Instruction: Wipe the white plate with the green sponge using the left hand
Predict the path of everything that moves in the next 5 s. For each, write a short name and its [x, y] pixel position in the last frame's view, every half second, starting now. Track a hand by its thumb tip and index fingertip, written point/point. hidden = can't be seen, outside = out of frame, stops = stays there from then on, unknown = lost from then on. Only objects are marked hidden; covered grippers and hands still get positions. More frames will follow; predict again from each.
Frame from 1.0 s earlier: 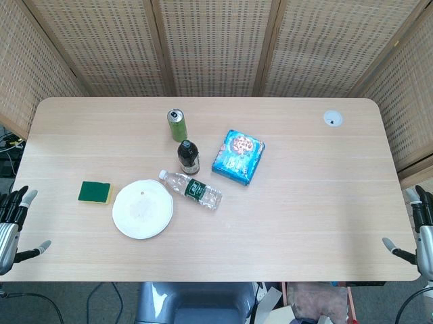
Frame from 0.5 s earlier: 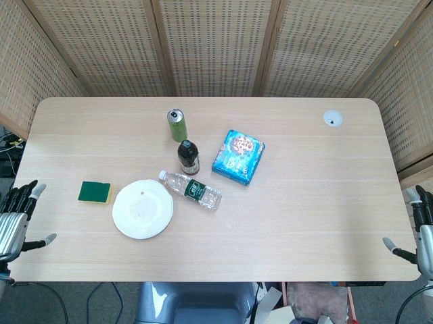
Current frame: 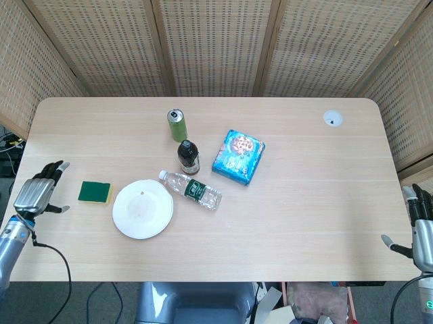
green and yellow sponge: [95, 192] [95, 192] [95, 192] [95, 190] [118, 192] [135, 194] [143, 193] [144, 193] [146, 188] [145, 194] [150, 188]
left robot hand: [69, 207]/[69, 163] [91, 205]/[101, 170] [96, 205]/[106, 177] [97, 202]/[104, 177] [117, 204]/[127, 178] [138, 204]/[141, 182] [148, 202]/[150, 180] [148, 203]/[150, 181] [150, 198]/[152, 176] [151, 204]/[151, 182] [154, 198]/[155, 175]

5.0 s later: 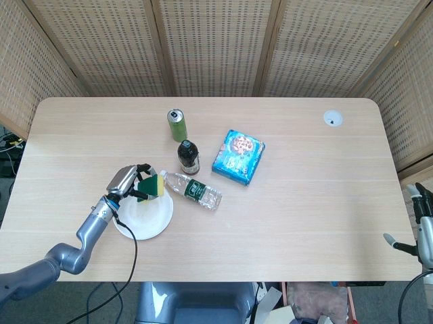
green and yellow sponge: [150, 188] [151, 194] [152, 188] [157, 191] [155, 185] [153, 190] [151, 187] [147, 188] [137, 181] [100, 176] [93, 180]
left robot hand: [154, 198]/[155, 175] [155, 204]/[157, 182] [157, 198]/[158, 175] [162, 200]/[162, 178] [160, 195]/[160, 173] [159, 198]/[157, 176] [157, 195]/[155, 174] [152, 197]/[151, 175] [142, 190]/[141, 168] [106, 186]/[106, 161] [93, 194]/[94, 155]

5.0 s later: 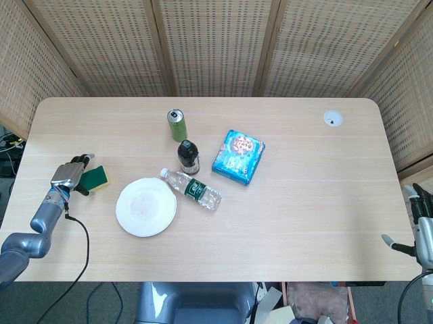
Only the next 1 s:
left robot hand: [93, 194]/[94, 155] [89, 183]/[80, 139] [55, 213]/[34, 165]

